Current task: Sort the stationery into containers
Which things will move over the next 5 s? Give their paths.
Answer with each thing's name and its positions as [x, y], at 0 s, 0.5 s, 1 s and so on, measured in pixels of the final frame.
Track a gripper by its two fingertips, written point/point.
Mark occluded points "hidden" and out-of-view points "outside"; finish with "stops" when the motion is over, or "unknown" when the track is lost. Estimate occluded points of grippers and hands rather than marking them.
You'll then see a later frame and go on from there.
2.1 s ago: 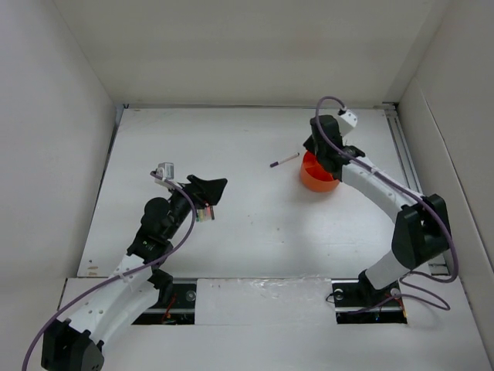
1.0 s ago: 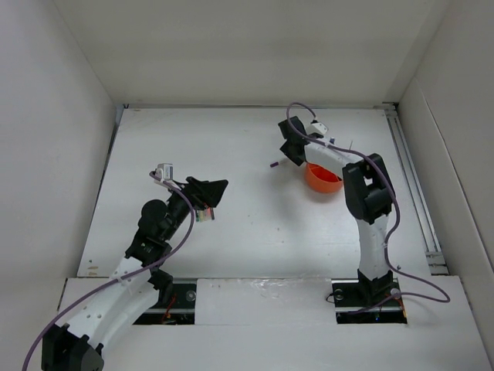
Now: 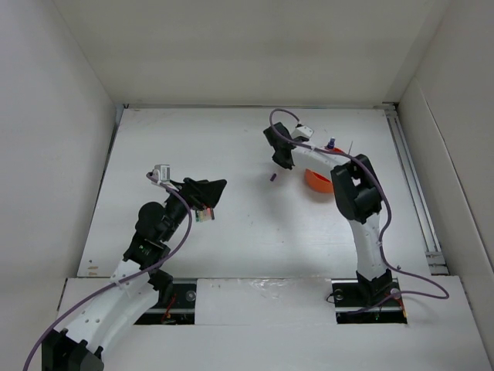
white marker with purple cap: [280, 166] [278, 171] [283, 163] [297, 134] hidden hidden hidden hidden hidden hidden hidden
right gripper: [275, 161]/[289, 169] [274, 166]/[285, 172] [281, 158]/[288, 163] [307, 130]/[311, 135] [331, 135]/[336, 139] [321, 141]/[326, 146] [313, 146]/[319, 151] [307, 150]/[313, 154] [299, 153]/[307, 157] [292, 156]/[300, 160] [279, 152]/[287, 156]

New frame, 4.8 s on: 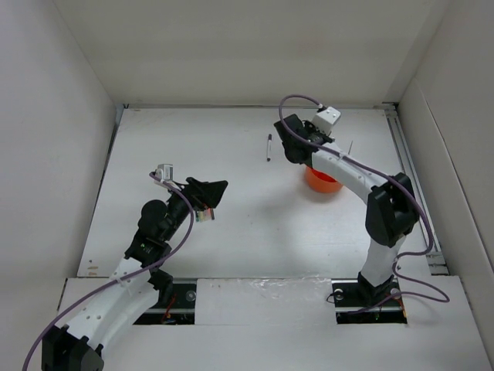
white marker with dark cap: [269, 148] [244, 145] [226, 143] [221, 142] hidden [221, 142] [217, 140] [219, 141] [234, 150] [251, 167] [262, 182]
left gripper: [228, 182]/[225, 187] [230, 183]/[227, 188] [227, 180]/[224, 187] [228, 161]/[229, 170] [225, 152]/[237, 154] [219, 150]/[237, 147] [213, 145]/[228, 142] [215, 144]/[224, 143] [231, 156]/[238, 154] [248, 173]/[253, 171] [258, 188]/[262, 185]
right gripper: [288, 158]/[296, 162] [263, 142]/[271, 146] [252, 149]/[260, 153] [252, 168]/[257, 174] [264, 178]/[269, 189] [272, 186]/[279, 198] [273, 188]/[281, 201] [271, 187]/[279, 200] [272, 185]/[281, 199] [273, 181]/[282, 195] [265, 177]/[276, 188]

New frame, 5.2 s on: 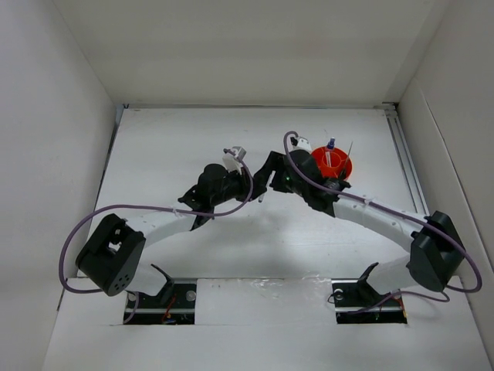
white marker with dark cap: [267, 185] [268, 185] [278, 172] [305, 153] hidden [324, 157] [323, 159] hidden hidden hidden [323, 161]
left gripper: [263, 192]/[266, 188] [264, 191]/[268, 187] [271, 193]/[275, 189] [267, 195]/[271, 190] [264, 193]/[268, 189] [263, 193]/[266, 189] [263, 193]/[266, 189] [263, 193]/[266, 188] [261, 191]/[264, 186] [242, 190]/[245, 185] [214, 205]/[222, 202]
right gripper: [260, 176]/[272, 186] [263, 179]/[272, 184] [272, 172]/[279, 177] [312, 147]/[316, 152] [329, 139]/[334, 143] [317, 142]/[325, 148] [317, 143]/[328, 151] [306, 155]/[316, 159] [299, 159]/[307, 164] [306, 163]/[311, 171] [278, 177]/[282, 183]

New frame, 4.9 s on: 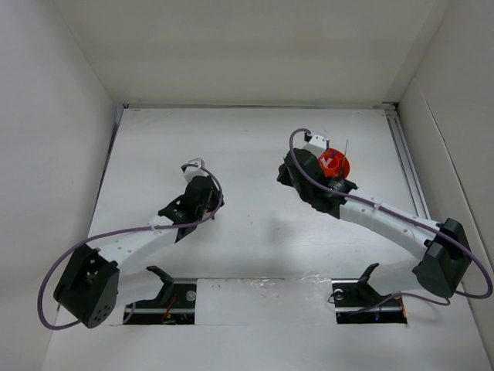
dark grey pen: [210, 201] [210, 201] [210, 201] [210, 201] [211, 200] [217, 198] [230, 195] [245, 194] [258, 196] [263, 204] [267, 203]
left gripper: [215, 206]/[223, 202] [207, 204]/[216, 202] [206, 204]/[215, 203] [206, 205]/[214, 203] [209, 203]/[215, 202] [215, 200]/[220, 198] [227, 194]/[232, 192] [243, 191]/[247, 188] [257, 192]/[261, 188] [264, 199]/[267, 195] [266, 199]/[269, 195]
right gripper: [278, 177]/[283, 183] [277, 177]/[282, 183] [279, 178]/[284, 184] [280, 178]/[285, 184] [280, 178]/[285, 184] [280, 177]/[284, 183] [276, 170]/[281, 179] [272, 167]/[280, 177] [262, 175]/[273, 182] [263, 183]/[274, 189] [267, 184]/[274, 187]

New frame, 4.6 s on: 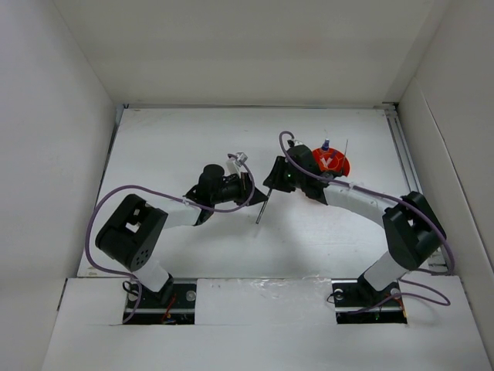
dark grey pen: [265, 204] [268, 203] [274, 194] [296, 165] [318, 144] [320, 145] [317, 151] hidden hidden hidden hidden
left gripper: [266, 200]/[269, 196] [267, 198]/[270, 194] [267, 196]/[270, 192] [265, 196]/[269, 191] [264, 197]/[268, 192] [265, 198]/[268, 193] [265, 197]/[268, 193] [238, 199]/[244, 195] [214, 201]/[221, 198] [205, 203]/[213, 201] [204, 204]/[211, 203]
right gripper: [265, 183]/[274, 189] [267, 184]/[275, 187] [274, 177]/[280, 180] [299, 151]/[305, 155] [320, 135]/[325, 139] [318, 138]/[324, 142] [305, 142]/[317, 148] [289, 156]/[296, 164] [275, 169]/[279, 177] [269, 169]/[275, 180] [269, 170]/[274, 180]

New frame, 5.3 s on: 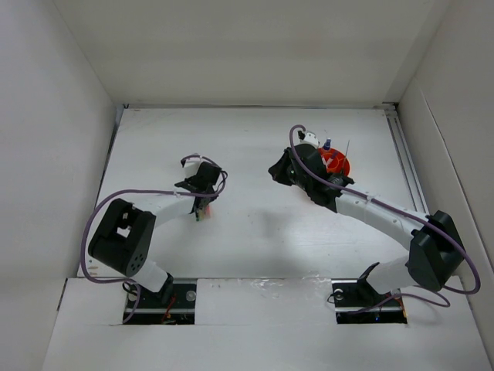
orange highlighter pen: [207, 202] [212, 201] [219, 201] [232, 205] [252, 201] [261, 202] [264, 200] [266, 198] [267, 198] [273, 194] [307, 163]
left gripper: [205, 204]/[210, 203] [210, 202]/[215, 200] [217, 200]/[222, 198] [230, 201]/[235, 199] [251, 196]/[255, 193] [261, 197]/[264, 194] [265, 196]/[268, 193] [265, 192]/[269, 189] [267, 192]/[271, 187] [265, 190]/[268, 185] [260, 193]/[263, 189]
right gripper: [269, 170]/[274, 180] [268, 170]/[274, 180] [266, 169]/[273, 180] [264, 171]/[272, 180] [256, 179]/[269, 185] [258, 180]/[272, 187] [261, 181]/[272, 187] [264, 182]/[270, 185] [265, 182]/[271, 185] [272, 180]/[278, 183] [309, 153]/[314, 157]

